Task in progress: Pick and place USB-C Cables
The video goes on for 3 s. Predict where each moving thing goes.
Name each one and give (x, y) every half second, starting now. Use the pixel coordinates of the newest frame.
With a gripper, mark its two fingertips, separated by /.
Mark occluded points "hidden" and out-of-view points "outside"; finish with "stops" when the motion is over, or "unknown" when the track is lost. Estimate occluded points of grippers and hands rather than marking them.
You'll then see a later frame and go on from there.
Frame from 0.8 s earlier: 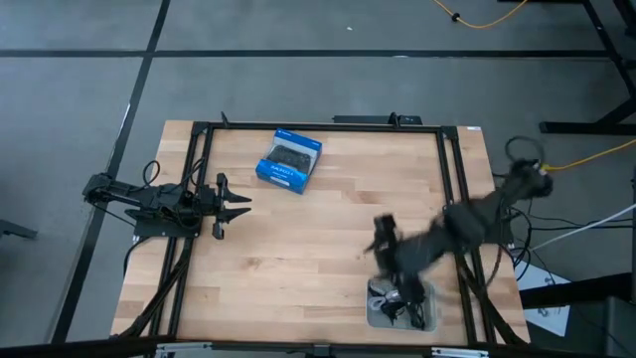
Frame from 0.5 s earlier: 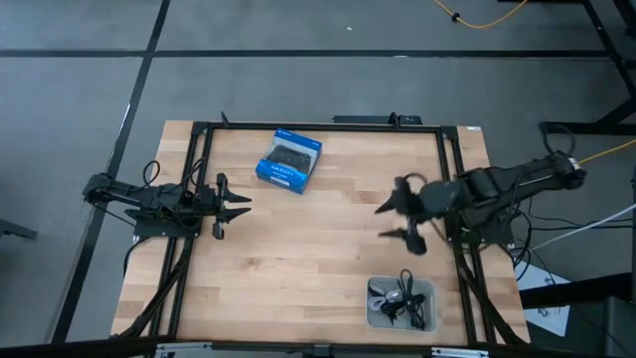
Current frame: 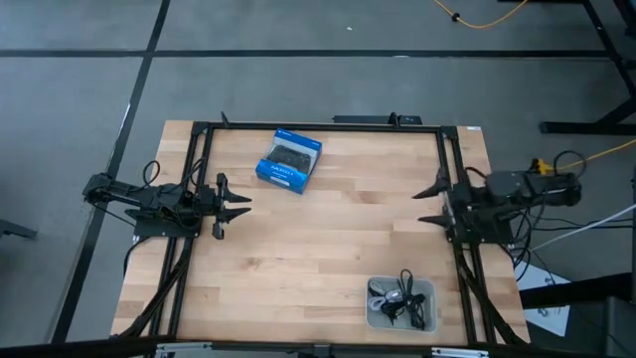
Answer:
robot's right gripper: (417, 220)/(412, 200) (418, 224)/(410, 203) (405, 227)/(401, 206) stops

